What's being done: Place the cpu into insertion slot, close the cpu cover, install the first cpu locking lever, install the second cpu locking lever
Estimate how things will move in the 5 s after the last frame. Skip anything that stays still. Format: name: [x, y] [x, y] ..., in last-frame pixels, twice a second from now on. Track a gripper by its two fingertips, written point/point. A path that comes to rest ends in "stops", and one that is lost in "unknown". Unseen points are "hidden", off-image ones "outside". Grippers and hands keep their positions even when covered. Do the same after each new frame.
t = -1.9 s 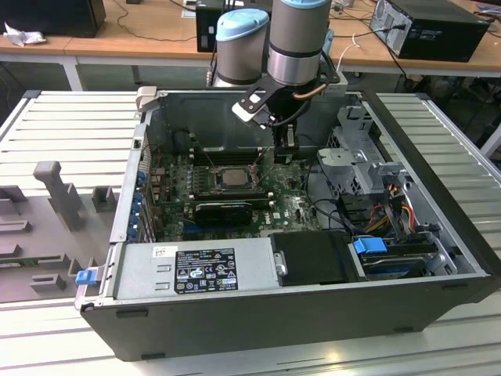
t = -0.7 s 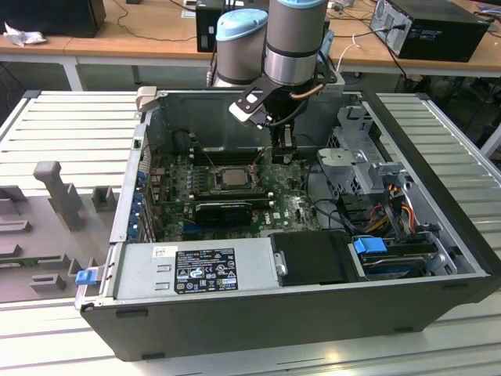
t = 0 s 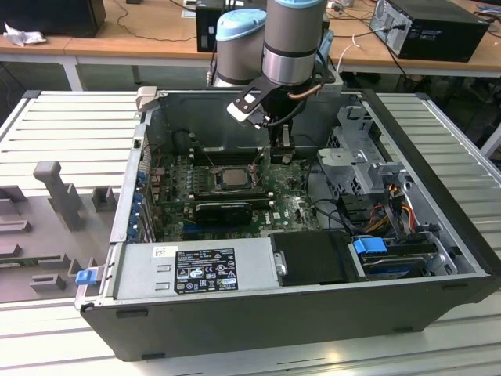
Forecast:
gripper: [275, 163]/[275, 163] [275, 163]/[275, 163] [273, 163]/[273, 163] [273, 163]/[273, 163] [271, 163]/[271, 163] [271, 163]/[271, 163] [270, 163]/[270, 163] [267, 163]/[267, 163] [265, 163]/[265, 163] stops

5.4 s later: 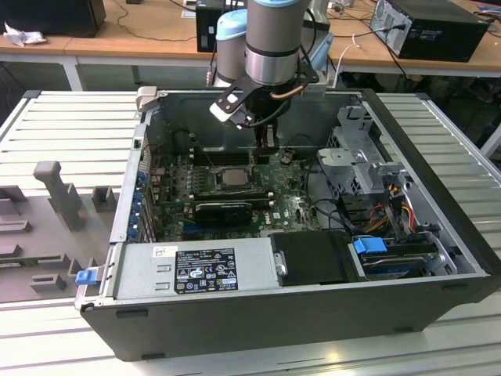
metal cpu socket cover: [251, 163] [241, 172] [235, 177] stops
gripper: [262, 163]/[262, 163] [261, 163]/[261, 163] [260, 163]/[260, 163] [259, 163]/[259, 163] [257, 164]/[257, 163] [255, 165]/[255, 164] [252, 165]/[252, 165] [247, 165]/[247, 165] [242, 165]/[242, 165] [239, 165]/[239, 165] [237, 165]/[237, 165]

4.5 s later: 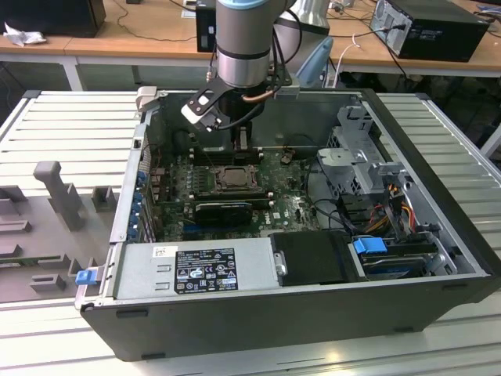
gripper: [239, 165]/[239, 165] [237, 165]/[237, 165] [238, 162]/[238, 162] [238, 157]/[238, 157] [238, 151]/[238, 150] stops

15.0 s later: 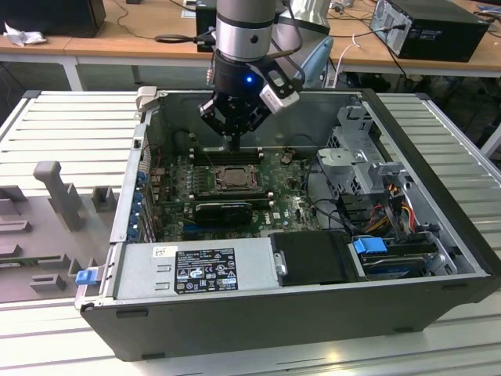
gripper: [234, 151]/[233, 151] [234, 151]/[233, 151] [234, 151]/[233, 151] [230, 151]/[230, 151] [230, 151]/[229, 151] [230, 152]/[229, 152] [222, 154]/[222, 155] [209, 154]/[209, 155] [206, 157]/[206, 157] [201, 158]/[200, 158] [195, 158]/[194, 158]

